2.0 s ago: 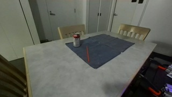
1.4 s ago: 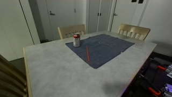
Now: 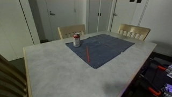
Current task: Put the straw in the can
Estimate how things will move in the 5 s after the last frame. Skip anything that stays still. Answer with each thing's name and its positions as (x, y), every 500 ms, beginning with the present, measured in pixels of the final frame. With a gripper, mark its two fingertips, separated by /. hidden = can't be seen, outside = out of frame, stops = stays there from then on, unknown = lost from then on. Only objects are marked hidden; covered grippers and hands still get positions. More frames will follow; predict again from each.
gripper: (138, 2)/(132, 1) (124, 3)/(118, 1) (119, 5)/(112, 3) (117, 10)/(108, 9) (107, 20)/(97, 18) (102, 29)/(91, 28) (99, 39)/(88, 38) (100, 47)/(90, 48) (98, 47)/(88, 48) (97, 46)/(87, 47) (94, 47)/(84, 47)

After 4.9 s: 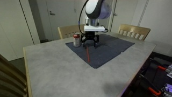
silver and red soda can: (77, 40) (77, 40) (77, 40) (76, 40) (76, 40) (75, 40) (74, 40) (73, 40) (73, 41) (75, 40) (76, 40)
gripper: (94, 47)/(84, 47) (92, 47)/(83, 47) (91, 46)/(82, 45) (91, 48)/(83, 47) (90, 48)/(84, 48) (89, 48)/(84, 48) (87, 49)/(86, 48) (87, 49)/(86, 49) (88, 49)/(87, 49) (89, 49)/(88, 49) (91, 49)/(90, 49)

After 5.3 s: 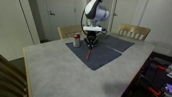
red straw: (89, 53) (94, 51) (94, 49) (93, 50) (93, 49) (93, 48) (93, 47) (95, 41) (94, 34) (93, 31) (91, 29)
gripper: (91, 49)/(90, 49) (94, 49)/(93, 49) (93, 45)/(92, 45) (93, 42)/(92, 42) (93, 40)/(92, 40) (93, 40)/(92, 40) (94, 37)/(93, 37) (95, 30)/(94, 30) (94, 22)/(94, 22) (91, 17)/(90, 18) (91, 16)/(90, 16)

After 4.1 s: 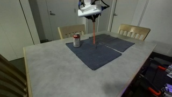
red straw: (94, 32) (92, 31) (90, 29) (90, 26) (93, 21) (89, 16) (84, 16) (80, 19) (78, 21) (76, 23) (77, 25)
gripper: (94, 21)/(93, 21) (90, 17)/(90, 17) (91, 16)/(90, 16) (91, 15)/(90, 15) (93, 8)/(92, 8) (89, 3)/(88, 3) (83, 2)/(82, 2) (78, 5)/(77, 5) (75, 9)/(75, 9) (75, 11)/(74, 12) (75, 12)/(74, 12)

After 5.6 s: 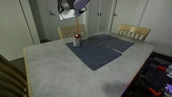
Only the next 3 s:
red straw: (78, 28) (78, 31) (77, 32) stops
gripper: (77, 15)/(76, 16) (76, 19)/(76, 19) (76, 21)/(75, 21) (77, 21)/(72, 22) (79, 19)/(70, 21) (80, 14)/(71, 16) (78, 10)/(68, 12)

